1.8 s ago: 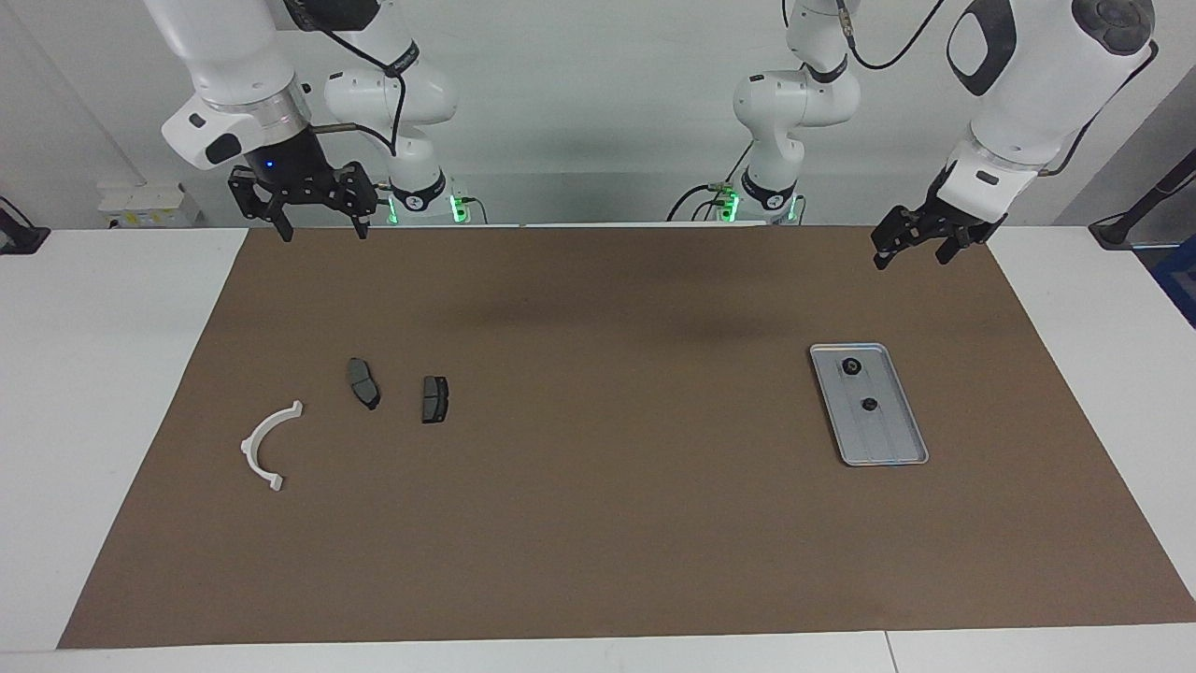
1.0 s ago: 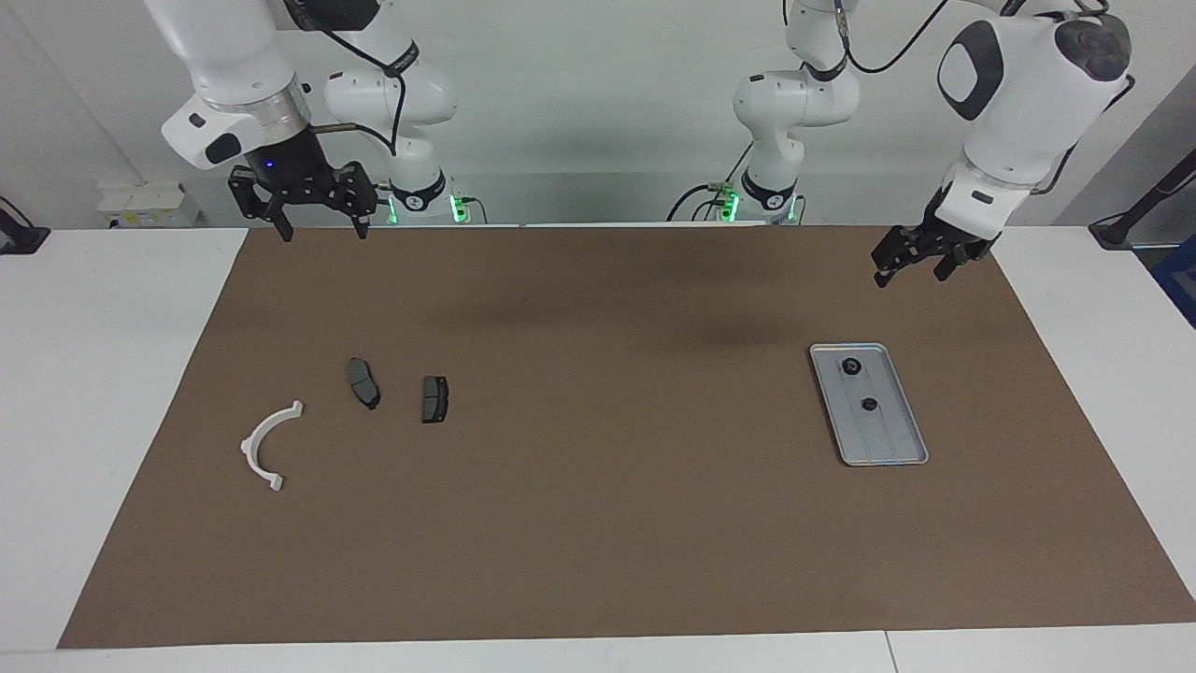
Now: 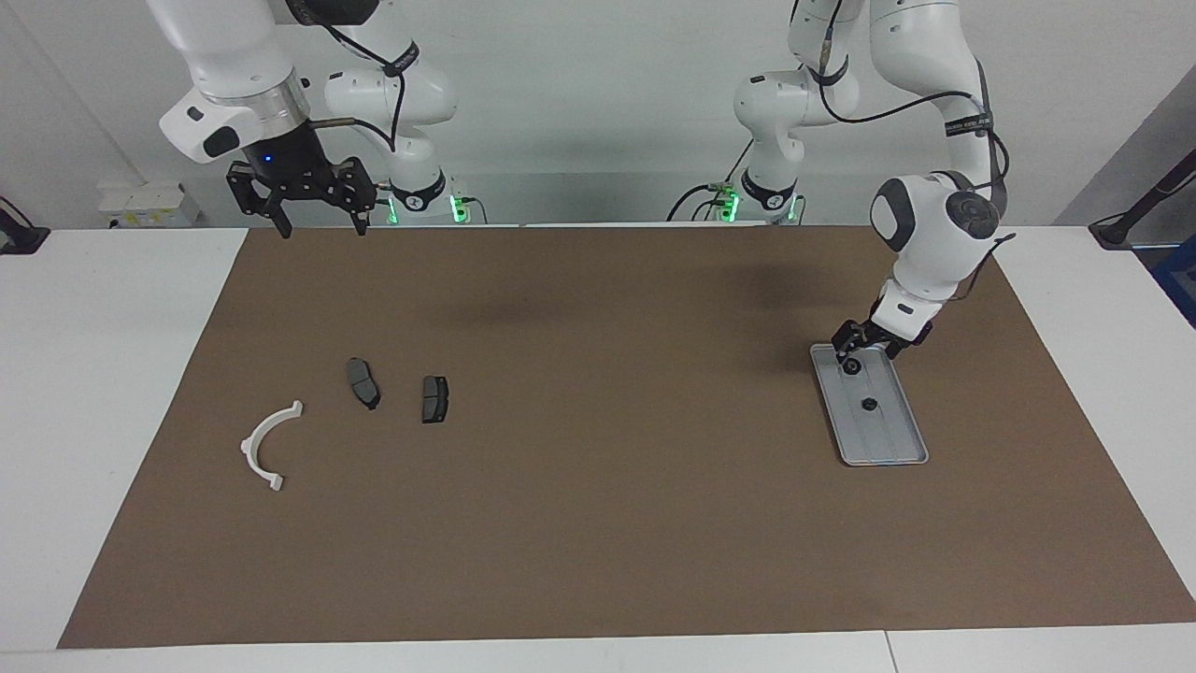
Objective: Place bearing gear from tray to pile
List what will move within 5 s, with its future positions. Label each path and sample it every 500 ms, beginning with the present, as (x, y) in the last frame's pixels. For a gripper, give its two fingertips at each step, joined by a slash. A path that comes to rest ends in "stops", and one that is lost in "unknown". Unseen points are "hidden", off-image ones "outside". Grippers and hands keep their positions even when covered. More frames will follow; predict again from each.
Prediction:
larger black bearing gear: (850, 366) (850, 366) (850, 366) (850, 366) (839, 366) (787, 366) (649, 377) (646, 387) stops
robot's left gripper: (843, 362)/(888, 357) (835, 362)/(879, 357) (831, 362)/(874, 357) (838, 364)/(860, 362) (854, 371)/(870, 369) (739, 360)/(755, 355) (629, 383)/(643, 376) (632, 393)/(655, 383) (759, 387)/(806, 371) (881, 386)/(928, 377) (865, 393)/(907, 386)
robot's right gripper: (289, 234)/(359, 232) (292, 243)/(361, 241) (318, 307)/(381, 305) (351, 356)/(411, 355) (353, 361)/(412, 360) (353, 361)/(412, 360) (352, 361)/(411, 360) (349, 361)/(408, 361) (368, 357)/(427, 360) (525, 344)/(576, 355) (605, 349)/(651, 366)

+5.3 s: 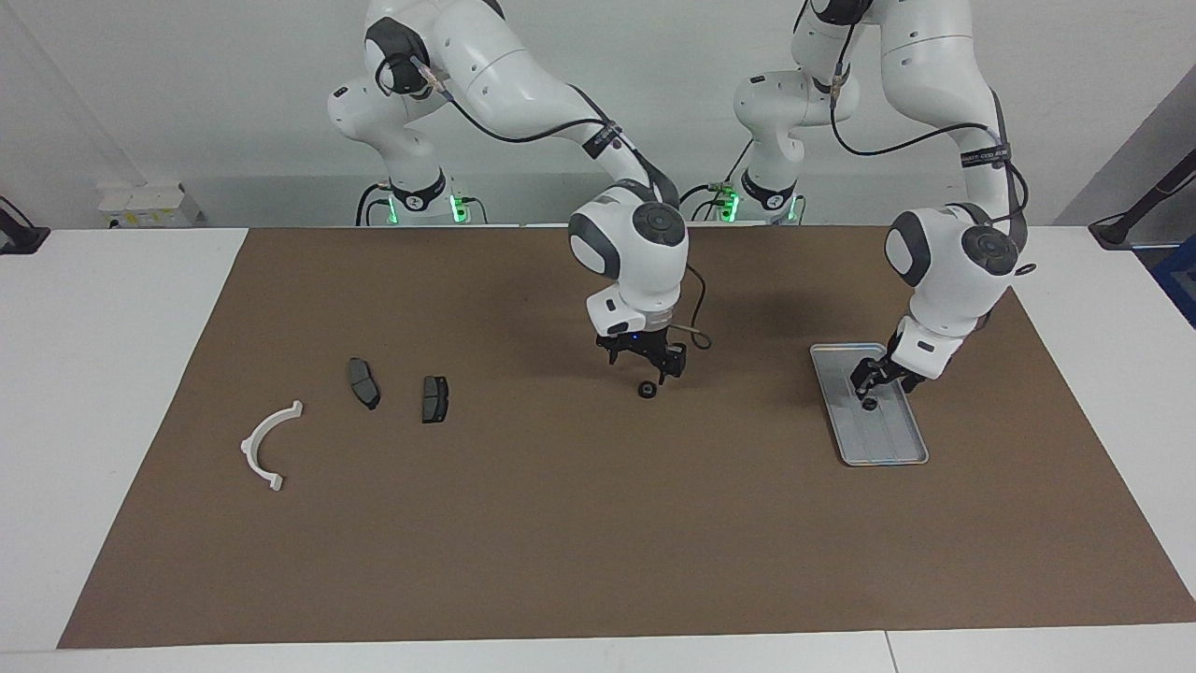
larger black bearing gear: (647, 389) (647, 389) (647, 389) (646, 389) (622, 391) (436, 417) (366, 443) (372, 484) stops
smaller black bearing gear: (869, 404) (869, 404) (872, 403) (897, 400) (881, 398) (707, 377) (641, 360) (626, 381) stops
robot's left gripper: (863, 400)/(904, 392) (859, 408)/(896, 400) (867, 409)/(878, 406) (898, 404)/(910, 401) (887, 405)/(899, 403) (712, 386)/(723, 381) (628, 379)/(639, 375) (623, 387)/(634, 383) (619, 388)/(635, 382) (747, 353)/(795, 335) (917, 280)/(971, 267)
robot's right gripper: (616, 366)/(660, 384) (627, 372)/(669, 389) (627, 381)/(668, 399) (634, 389)/(657, 399) (593, 397)/(610, 405) (425, 418)/(447, 419) (353, 473)/(375, 470) (361, 490)/(383, 487) (349, 484)/(401, 475) (405, 421)/(462, 423) (579, 356)/(627, 376)

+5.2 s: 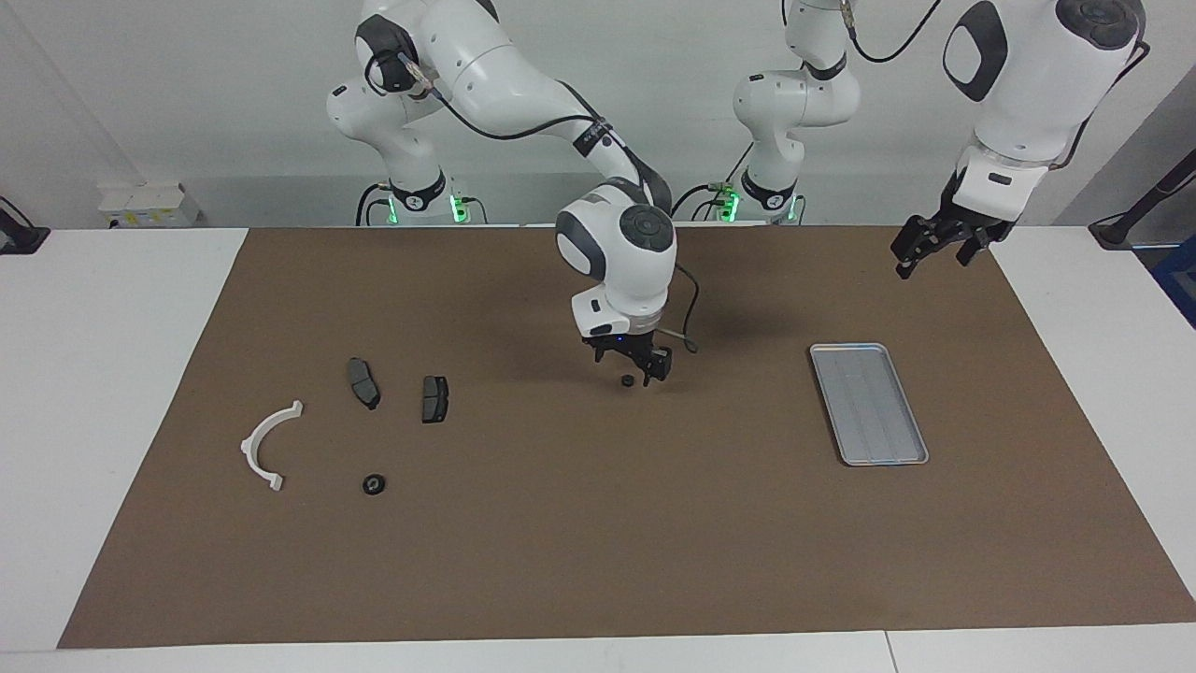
smaller black bearing gear: (628, 381) (628, 381) (628, 381) (628, 381) (589, 389) (478, 427) (421, 454) (424, 460) stops
robot's right gripper: (600, 361)/(644, 383) (606, 377)/(649, 401) (603, 377)/(643, 400) (618, 383)/(636, 393) (599, 383)/(610, 390) (442, 428)/(456, 430) (419, 472)/(432, 472) (411, 471)/(440, 471) (382, 457)/(438, 457) (356, 415)/(416, 418) (308, 219)/(377, 222)

